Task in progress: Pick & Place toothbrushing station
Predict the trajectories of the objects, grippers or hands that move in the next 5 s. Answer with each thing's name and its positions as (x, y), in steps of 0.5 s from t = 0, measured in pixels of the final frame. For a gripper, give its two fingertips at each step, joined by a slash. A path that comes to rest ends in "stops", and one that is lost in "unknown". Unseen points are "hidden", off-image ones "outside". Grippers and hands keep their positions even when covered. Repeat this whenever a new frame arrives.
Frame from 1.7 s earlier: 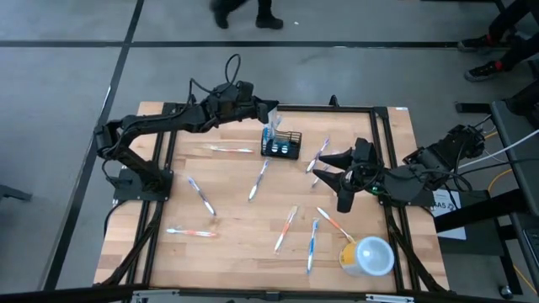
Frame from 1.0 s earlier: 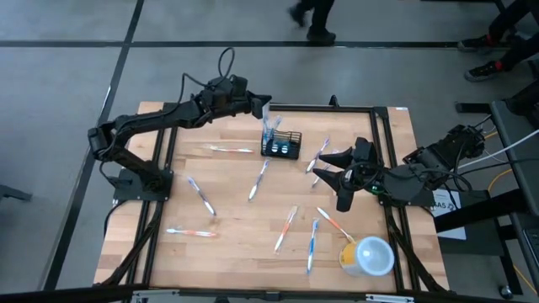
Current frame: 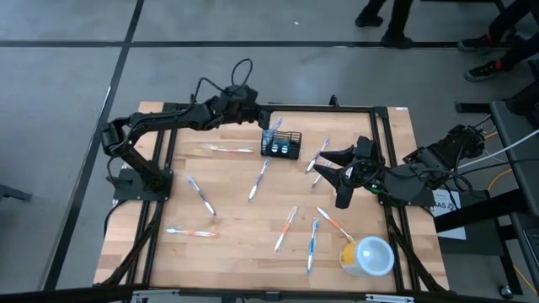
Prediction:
orange toothbrush: (230, 149) (230, 149) (230, 149) (230, 149) (230, 149) (230, 149) (230, 149) (231, 150) (238, 154) (244, 142) (249, 127)
robot's left gripper: (273, 110)/(273, 110) (274, 115)/(274, 115) (268, 111)/(275, 115) (237, 115)/(244, 122) (211, 145)/(217, 139) (204, 146)/(209, 139) (206, 150)/(211, 142) (212, 150)/(214, 145) (223, 140)/(223, 140) (242, 115)/(242, 114) (254, 101)/(254, 101)
robot's right gripper: (314, 166)/(320, 155) (313, 166)/(319, 154) (313, 166)/(319, 153) (315, 173)/(321, 160) (317, 173)/(323, 160) (319, 175)/(325, 162) stops

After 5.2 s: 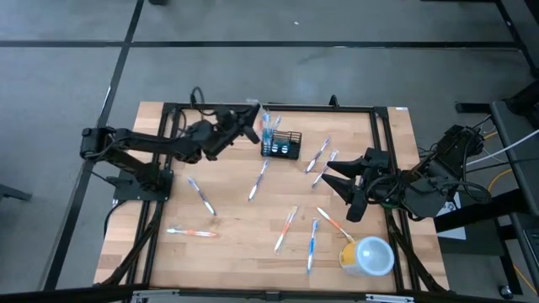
orange toothbrush: (251, 120) (255, 124) (258, 127) (260, 130) (262, 133) stops
purple toothbrush: (201, 196) (201, 196) (201, 196) (201, 196) (201, 196) (201, 196) (201, 196) (201, 196) (201, 196) (211, 193) (221, 189)
robot's left gripper: (259, 104)/(259, 104) (261, 110)/(261, 110) (261, 111)/(261, 111) (261, 106)/(261, 106) (261, 118)/(261, 118) (262, 126)/(267, 127) (240, 109)/(250, 111) (214, 155)/(222, 156) (190, 181)/(200, 178) (191, 190)/(200, 186) (201, 187)/(205, 186)
robot's right gripper: (322, 176)/(327, 164) (322, 175)/(327, 164) (322, 176)/(327, 164) (322, 177)/(326, 166) (321, 181)/(325, 169) (322, 184)/(326, 172) (324, 185)/(328, 172) (324, 184)/(328, 171) (316, 191)/(321, 178) (319, 200)/(323, 185) (327, 204)/(331, 190)

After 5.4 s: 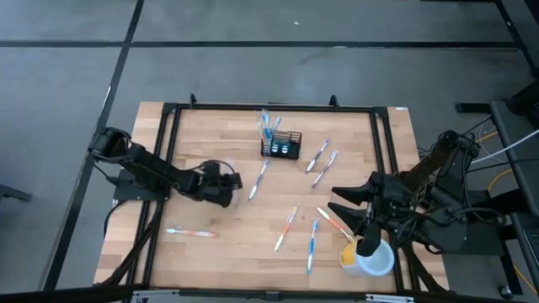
purple toothbrush: (228, 187) (253, 179) (279, 172) (288, 178) (287, 188) (285, 193) (283, 198) (283, 200) (288, 189) (288, 185) (289, 184)
robot's left gripper: (233, 177)/(234, 177) (270, 146)/(270, 146) (286, 159)/(286, 159) (285, 181)/(285, 181) (284, 187)/(284, 187) (280, 195)/(280, 195) (280, 195)/(280, 195) (281, 199)/(281, 199) (282, 190)/(282, 191) (281, 186)/(282, 194) (281, 182)/(282, 191)
robot's right gripper: (328, 203)/(332, 189) (329, 200)/(333, 186) (312, 199)/(316, 186) (298, 182)/(301, 172) (294, 180)/(298, 170) (292, 177)/(296, 167) (286, 177)/(290, 167) (286, 174)/(287, 172) (288, 171)/(289, 171) stops

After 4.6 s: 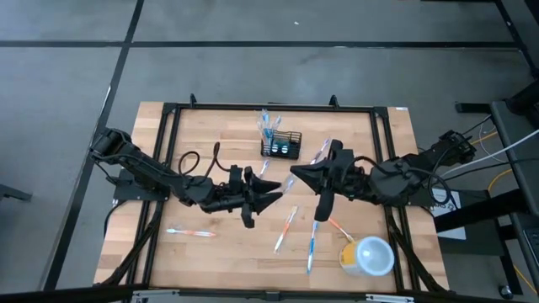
purple toothbrush: (288, 184) (289, 183) (286, 188) (288, 178) (293, 163) (299, 144) (305, 124) (310, 114) (305, 117) stops
robot's left gripper: (281, 185)/(282, 194) (281, 183)/(283, 191) (279, 188)/(279, 198) (261, 183)/(259, 195) (252, 181)/(251, 193) (251, 181)/(251, 193) (251, 178)/(252, 190) (252, 172)/(254, 183) stops
robot's right gripper: (291, 168)/(291, 168) (291, 168)/(291, 168) (290, 163)/(290, 163) (291, 156)/(291, 156) (293, 141)/(293, 141) (301, 119)/(301, 119) (316, 92)/(316, 92) (315, 82)/(315, 82) (316, 81)/(316, 81) (309, 87)/(309, 87) (302, 83)/(302, 83)

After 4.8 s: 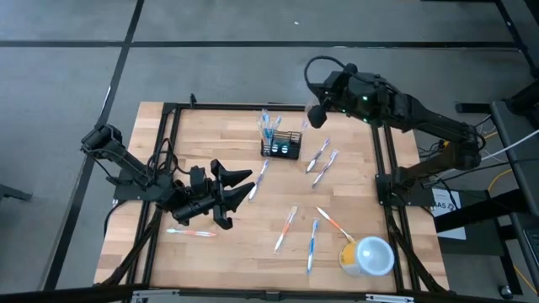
purple toothbrush: (306, 118) (303, 117) (301, 117) (300, 119) (299, 123) (296, 128) (294, 134) stops
robot's left gripper: (252, 172)/(254, 183) (249, 171)/(251, 182) (249, 167)/(252, 179) (249, 166)/(252, 177) (249, 165)/(252, 176) (249, 167)/(252, 178) (239, 166)/(243, 177) (214, 151)/(215, 159) (217, 155)/(217, 162) (225, 155)/(228, 161) (218, 151)/(221, 156)
robot's right gripper: (308, 85)/(308, 85) (301, 76)/(301, 76) (301, 83)/(301, 83) (302, 75)/(302, 75) (301, 71)/(301, 71) (299, 76)/(299, 76) (298, 98)/(298, 98) (323, 180)/(323, 180) (329, 301)/(326, 300) outside/(328, 301) (323, 180)/(328, 173)

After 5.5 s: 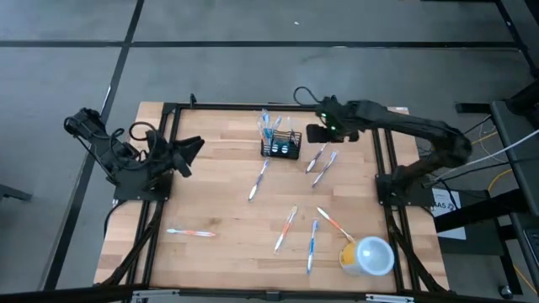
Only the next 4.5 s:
purple toothbrush: (318, 155) (318, 155) (318, 155) (321, 156) (322, 151) (310, 125) (295, 136) (296, 141) (298, 140) (299, 137)
robot's left gripper: (201, 138)/(205, 140) (194, 133)/(196, 136) (189, 127)/(191, 130) (189, 125)/(190, 129) (189, 126)/(190, 130) (193, 131)/(195, 135) (201, 140)/(202, 144) (204, 147)/(205, 151) stops
robot's right gripper: (318, 141)/(324, 141) (321, 141)/(329, 142) (325, 141)/(333, 142) (324, 144)/(331, 145) (323, 134)/(324, 134) (321, 96)/(322, 96) (308, 102)/(309, 101) (306, 116)/(307, 116) (300, 121)/(311, 119) (337, 146)/(346, 145)

